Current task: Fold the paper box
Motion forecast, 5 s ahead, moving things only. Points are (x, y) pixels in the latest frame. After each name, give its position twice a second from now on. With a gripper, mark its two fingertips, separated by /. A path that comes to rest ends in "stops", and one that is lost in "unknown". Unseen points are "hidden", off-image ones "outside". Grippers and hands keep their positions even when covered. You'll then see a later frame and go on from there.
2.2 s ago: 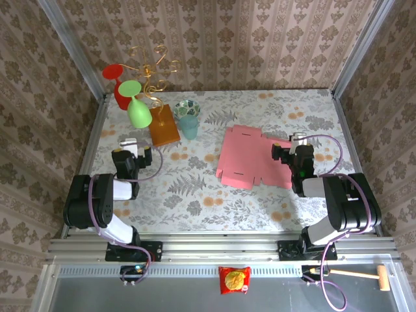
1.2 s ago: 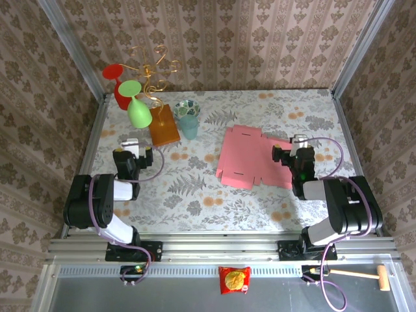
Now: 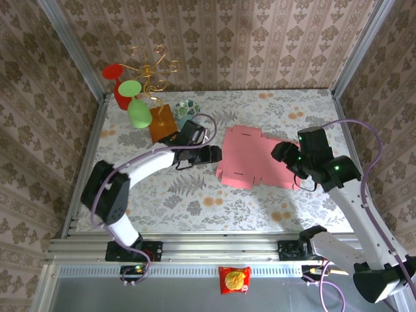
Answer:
pink and white paper box: (257, 158) (257, 158) (258, 156) (259, 150) (257, 141) (258, 151) (258, 161) (259, 164) (261, 164) (254, 146) (247, 132)
robot's left gripper: (207, 159)/(219, 157) (215, 155)/(226, 153) (225, 152)/(229, 150) (225, 138)/(225, 138) (228, 128)/(228, 128) (227, 148)/(227, 148) (224, 162)/(225, 162) (218, 169)/(224, 163) (225, 163)/(230, 158) (225, 150)/(225, 150) (213, 128)/(213, 127)
robot's right gripper: (277, 152)/(291, 162) (276, 153)/(289, 164) (273, 154)/(286, 165) (272, 155)/(285, 165) (264, 154)/(276, 168) (275, 158)/(282, 175) (275, 162)/(286, 176) (276, 156)/(289, 168) (275, 156)/(288, 168) (271, 149)/(285, 159) (260, 142)/(267, 152)

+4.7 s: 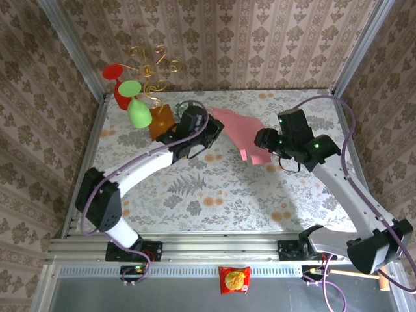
pink and white paper box: (248, 135) (246, 131) (243, 126) (243, 123) (244, 121) (256, 117) (252, 125) (246, 142) (244, 150) (244, 152) (244, 154)
robot's left gripper: (222, 127)/(222, 127) (212, 126)/(213, 126) (220, 114)/(220, 114) (231, 112)/(231, 112) (235, 114)/(236, 114) (225, 120)/(233, 110) (164, 113)/(172, 101) (179, 124)/(188, 113) (203, 124)/(211, 114) (212, 124)/(220, 116) (217, 129)/(224, 121)
robot's right gripper: (260, 139)/(273, 145) (256, 124)/(263, 134) (239, 130)/(240, 143) (246, 125)/(243, 138) (252, 119)/(250, 125) (269, 111)/(269, 112) (272, 103)/(272, 103) (255, 117)/(255, 117) (255, 122)/(255, 122) stops

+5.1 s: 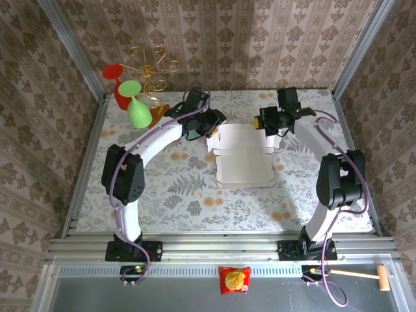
pink and white paper box: (244, 154) (244, 155) (244, 157) (242, 163) (240, 164) (239, 162) (238, 161) (237, 160) (239, 158) (239, 158) (241, 156)
robot's left gripper: (217, 129)/(224, 121) (210, 126)/(217, 117) (218, 129)/(224, 121) (222, 127)/(222, 127) (218, 131)/(218, 131) (218, 131)/(218, 130) (218, 129)/(218, 129) (217, 128)/(217, 128) (218, 128)/(218, 128) (219, 128)/(219, 128) (211, 132)/(216, 123)
robot's right gripper: (254, 123)/(254, 123) (254, 123)/(254, 123) (253, 124)/(253, 124) (254, 126)/(254, 126) (250, 126)/(248, 137) (243, 120)/(242, 127) (243, 119)/(242, 128) (246, 124)/(245, 132) (243, 122)/(243, 126) (242, 125)/(242, 128) (243, 125)/(243, 125)

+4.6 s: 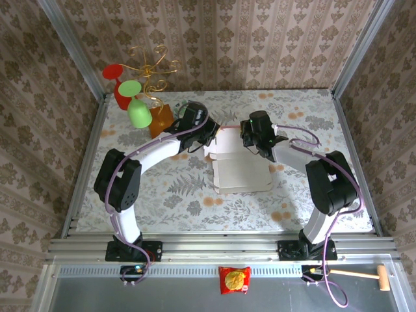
pink and white paper box: (239, 158) (242, 156) (244, 154) (245, 156) (249, 160) (252, 161) (254, 161) (256, 160) (257, 160) (257, 158) (257, 155)
robot's left gripper: (219, 128)/(219, 128) (202, 128)/(207, 120) (192, 162)/(192, 162) (194, 151)/(195, 150) (197, 148)/(198, 148) (214, 154)/(216, 155) (222, 158)/(225, 161) (225, 158)/(229, 162) (224, 156)/(229, 159) (226, 155)/(231, 157) (227, 150)/(232, 152)
robot's right gripper: (242, 125)/(241, 127) (246, 125)/(246, 126) (250, 122)/(250, 122) (247, 123)/(247, 123) (245, 130)/(245, 130) (245, 130)/(245, 130) (247, 131)/(247, 132) (248, 132)/(248, 132) (249, 133)/(249, 133) (249, 133)/(249, 133) (251, 130)/(251, 131)

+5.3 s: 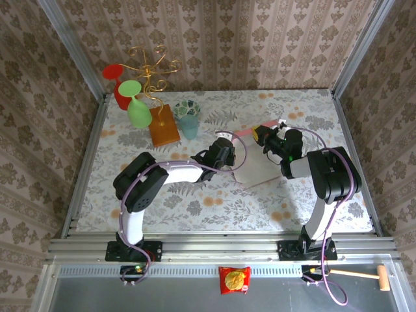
pink and white paper box: (257, 153) (257, 153) (255, 151) (253, 150) (250, 150) (246, 145) (232, 145) (228, 149) (227, 153) stops
robot's left gripper: (228, 147)/(230, 148) (228, 145)/(228, 145) (227, 141)/(228, 141) (225, 140)/(225, 140) (221, 141)/(224, 141) (219, 141)/(220, 141) (201, 140)/(202, 140) (198, 147)/(198, 147) (200, 150)/(200, 150) (200, 149)/(201, 149) (201, 146)/(201, 146)
robot's right gripper: (252, 128)/(252, 129) (251, 127)/(251, 127) (252, 125)/(252, 125) (250, 125)/(250, 125) (248, 126)/(248, 126) (248, 125)/(247, 129) (270, 115)/(270, 127) (257, 115)/(260, 124) (250, 124)/(255, 133) (247, 125)/(250, 132) (253, 124)/(257, 133)

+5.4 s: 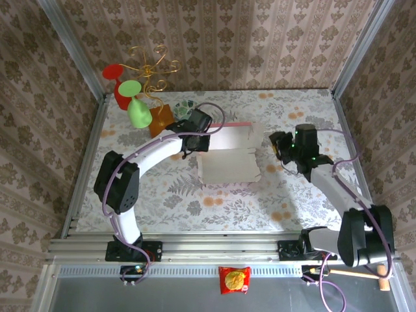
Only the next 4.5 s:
pink and white paper box: (229, 151) (233, 149) (234, 147) (236, 146) (237, 148) (237, 149) (233, 145) (232, 142) stops
robot's left gripper: (200, 144)/(200, 144) (202, 141)/(203, 141) (204, 140)/(204, 140) (204, 139)/(204, 139) (206, 141)/(207, 141) (208, 139)/(209, 140) (207, 139)/(208, 139) (204, 135)/(204, 135) (202, 138)/(203, 138) (202, 139)/(203, 139)
robot's right gripper: (270, 137)/(273, 144) (259, 147)/(264, 157) (258, 140)/(260, 145) (256, 139)/(259, 144) (255, 141)/(258, 146) (253, 140)/(256, 145) (255, 136)/(259, 142) (280, 115)/(283, 118) (268, 120)/(270, 121) (265, 123)/(267, 124)

